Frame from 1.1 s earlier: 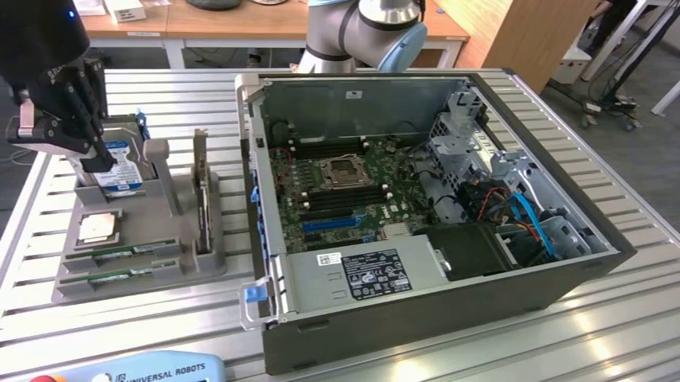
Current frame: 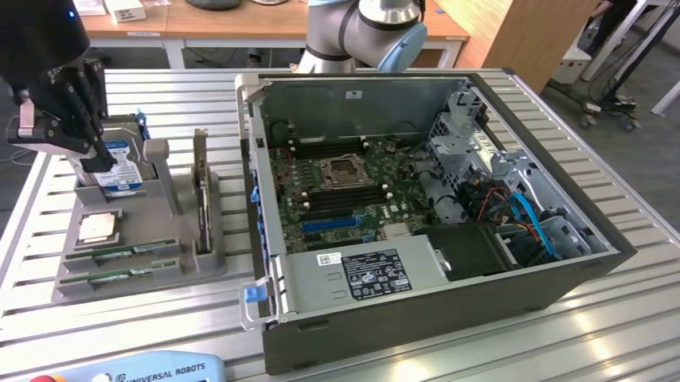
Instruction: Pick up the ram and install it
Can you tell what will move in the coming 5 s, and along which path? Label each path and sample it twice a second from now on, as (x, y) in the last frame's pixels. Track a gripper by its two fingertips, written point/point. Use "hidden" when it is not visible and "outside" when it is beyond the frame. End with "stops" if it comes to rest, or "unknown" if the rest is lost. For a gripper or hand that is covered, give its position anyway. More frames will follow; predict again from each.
gripper: (102, 168)/(102, 168) (96, 168)/(96, 168) stops

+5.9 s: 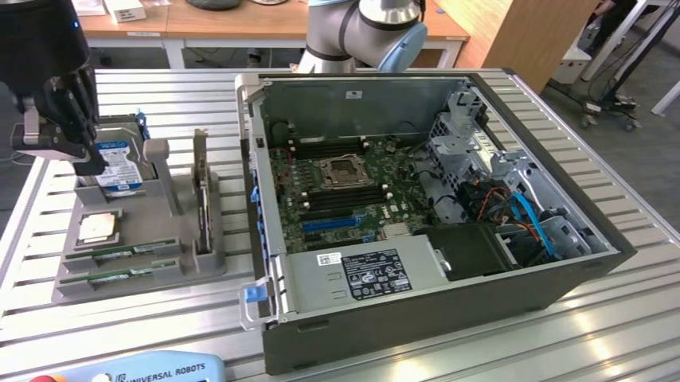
gripper: (93, 171)/(93, 171) (94, 172)/(94, 172) (94, 172)/(94, 172) (94, 172)/(94, 172) (96, 166)/(92, 178) (97, 164)/(91, 181) (97, 166)/(90, 183) (95, 171)/(89, 188) (96, 174)/(89, 192) (98, 179)/(92, 196) (100, 183)/(94, 201)

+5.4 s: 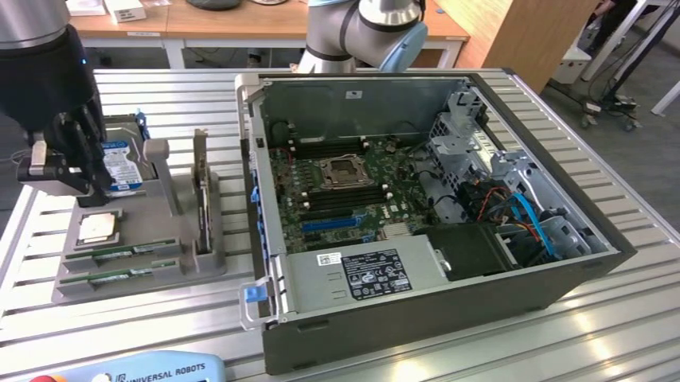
gripper: (101, 186)/(95, 203) (102, 189)/(96, 207) (103, 192)/(98, 210) (105, 195)/(99, 213) (106, 198)/(101, 216) (110, 206)/(105, 224) (114, 214)/(109, 231) (115, 217)/(111, 234) (116, 219)/(112, 236) (118, 222)/(113, 238) (119, 225)/(115, 242)

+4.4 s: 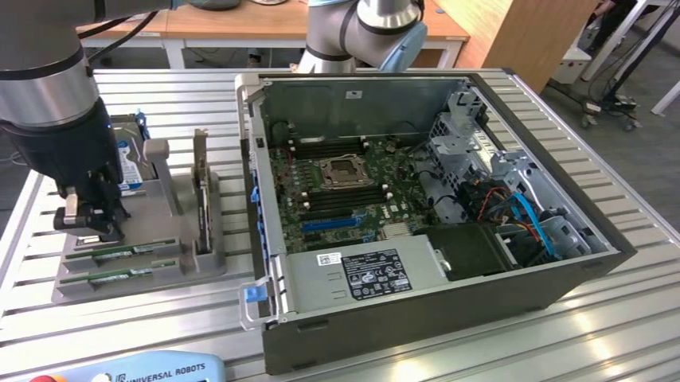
gripper: (117, 221)/(113, 238) (119, 224)/(115, 241) (120, 225)/(115, 242) (120, 226)/(115, 242) (119, 229)/(115, 246) (118, 234)/(114, 251) (118, 237)/(113, 255) (118, 237)/(113, 255) (119, 240)/(115, 257) (121, 242)/(117, 260) (122, 245)/(118, 263)

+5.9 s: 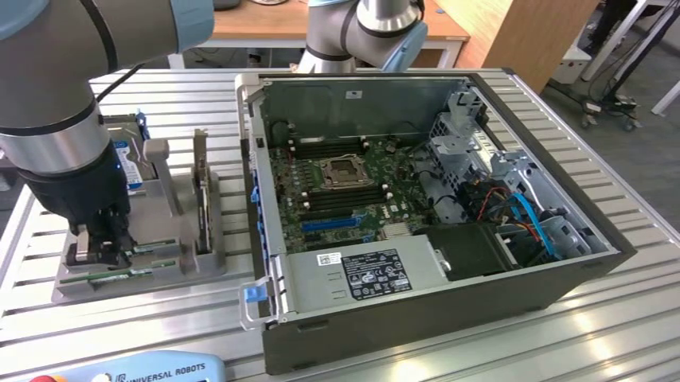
gripper: (124, 249)/(121, 267) (124, 252)/(120, 270) (124, 254)/(120, 271) (126, 256)/(122, 274) (127, 258)/(123, 276) (128, 260)/(124, 277) stops

